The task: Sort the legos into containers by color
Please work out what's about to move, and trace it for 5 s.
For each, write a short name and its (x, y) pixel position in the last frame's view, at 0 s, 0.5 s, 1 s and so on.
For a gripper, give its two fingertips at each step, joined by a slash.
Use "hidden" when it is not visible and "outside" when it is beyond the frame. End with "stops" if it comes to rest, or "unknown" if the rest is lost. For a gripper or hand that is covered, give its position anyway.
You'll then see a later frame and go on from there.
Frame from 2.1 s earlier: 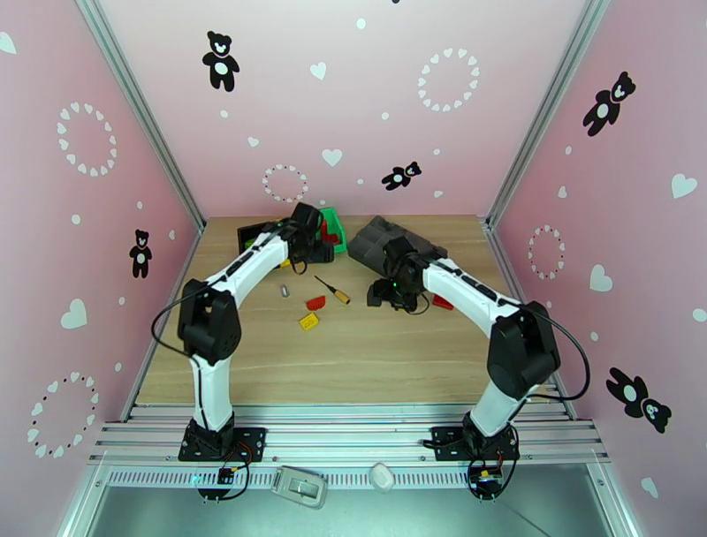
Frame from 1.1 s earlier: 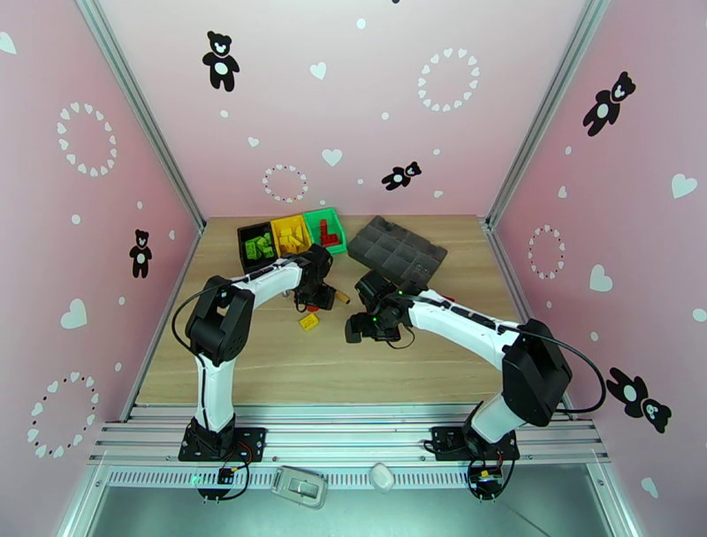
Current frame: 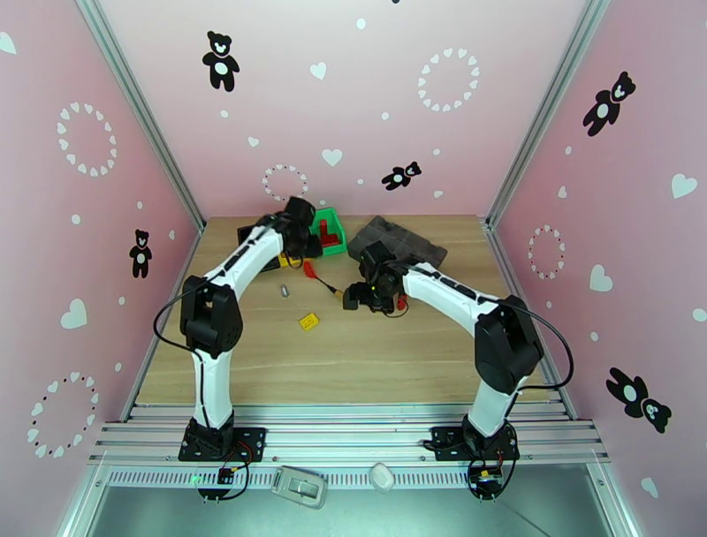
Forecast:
red curved lego: (309, 270) (299, 272) (299, 272) (299, 272) (299, 272) (296, 277) (309, 248) (319, 231) stops
left gripper: (299, 257)/(309, 256) (291, 235)/(302, 233) (287, 255)/(302, 253) (291, 275)/(307, 273) (289, 276)/(306, 274) (291, 280)/(302, 277) (302, 252)/(313, 247) (310, 235)/(322, 226) (310, 233)/(325, 224) (288, 280)/(302, 269) (279, 300)/(292, 289)
right gripper: (363, 301)/(378, 310) (368, 292)/(382, 302) (367, 291)/(381, 302) (371, 298)/(386, 308) (372, 297)/(387, 307) (370, 295)/(384, 305) (368, 290)/(383, 300) (373, 287)/(388, 297) (387, 286)/(402, 295) (396, 291)/(412, 298) (397, 293)/(411, 298)

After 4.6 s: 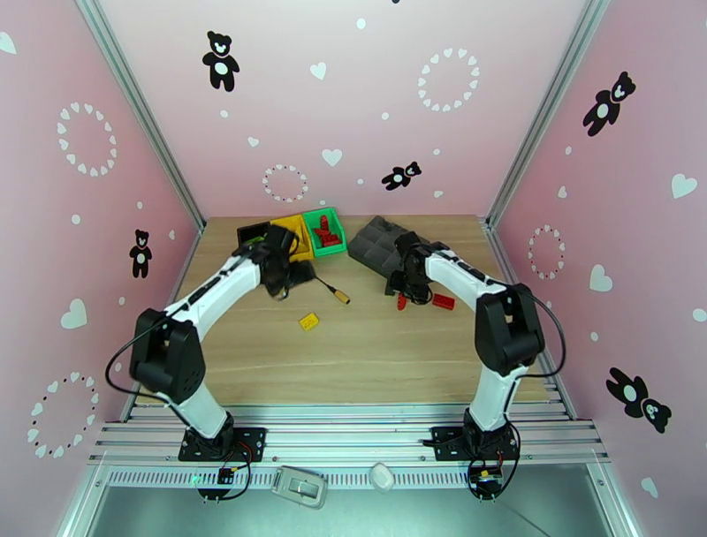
red curved lego: (402, 299) (402, 299) (395, 298) (368, 278) (335, 241) (324, 227) stops
left gripper: (283, 292)/(296, 281) (278, 302)/(291, 291) (277, 301)/(290, 289) (284, 277)/(295, 264) (288, 258)/(299, 245) (285, 262)/(296, 249) (305, 283)/(316, 270) (321, 299)/(332, 287) (319, 299)/(330, 287) (319, 299)/(330, 287) (315, 295)/(326, 283)
right gripper: (398, 292)/(414, 298) (396, 294)/(410, 298) (389, 293)/(401, 297) (364, 272)/(373, 278) (334, 235)/(342, 244) (329, 221)/(339, 233) (389, 266)/(404, 280) (435, 302)/(456, 320) (425, 303)/(458, 323) (429, 298)/(459, 312) (433, 297)/(456, 307)

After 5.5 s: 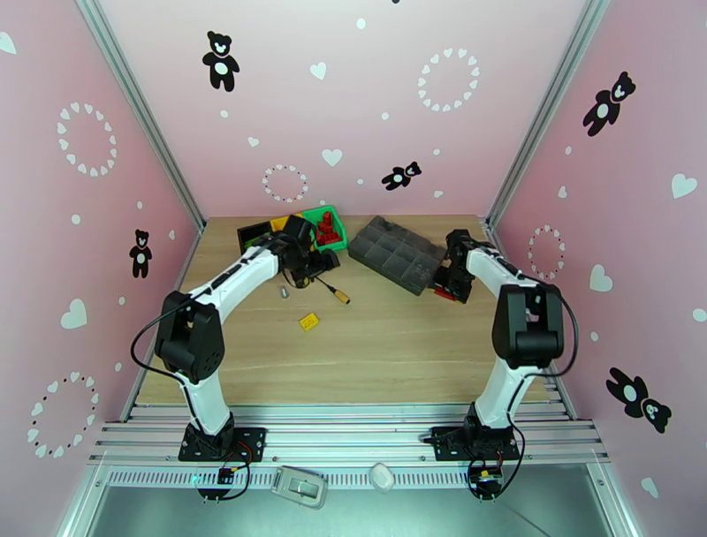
red rectangular lego brick: (445, 293) (391, 263) (338, 233) (326, 230) stops
yellow lego brick: (309, 322) (309, 322) (309, 322) (309, 322) (309, 322) (309, 322) (313, 322) (317, 322) (320, 323) (304, 277) (287, 231)
left gripper: (305, 283)/(316, 271) (291, 282)/(302, 270) (278, 282)/(289, 269) (272, 282)/(284, 268) (285, 294)/(299, 284) (294, 319)/(312, 316) (300, 321)/(317, 317) (307, 322)/(323, 319) (314, 324)/(328, 320) (297, 280)/(310, 273) (279, 235)/(293, 225)
right gripper: (434, 287)/(457, 298) (384, 257)/(403, 271) (334, 227)/(348, 244) (325, 217)/(341, 239) (342, 229)/(358, 248) (373, 289)/(391, 305) (373, 289)/(391, 305) (373, 288)/(391, 304) (373, 287)/(391, 304) (355, 279)/(371, 294) (337, 271)/(351, 285)

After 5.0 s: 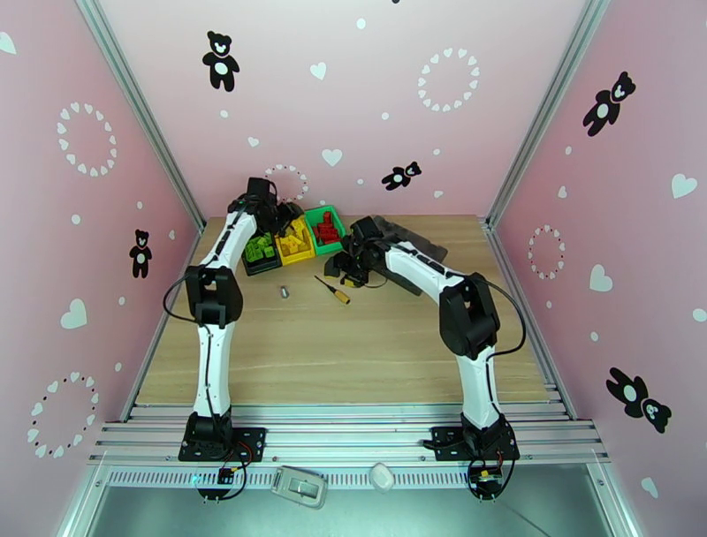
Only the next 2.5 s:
left gripper: (279, 235)/(293, 225) (250, 232)/(269, 224) (220, 229)/(246, 223) (190, 227)/(222, 222) (204, 286)/(228, 283) (221, 305)/(242, 302)
right gripper: (337, 271)/(351, 285) (377, 262)/(397, 273) (417, 254)/(443, 262) (457, 245)/(488, 250) (449, 291)/(475, 294) (442, 305)/(467, 308)

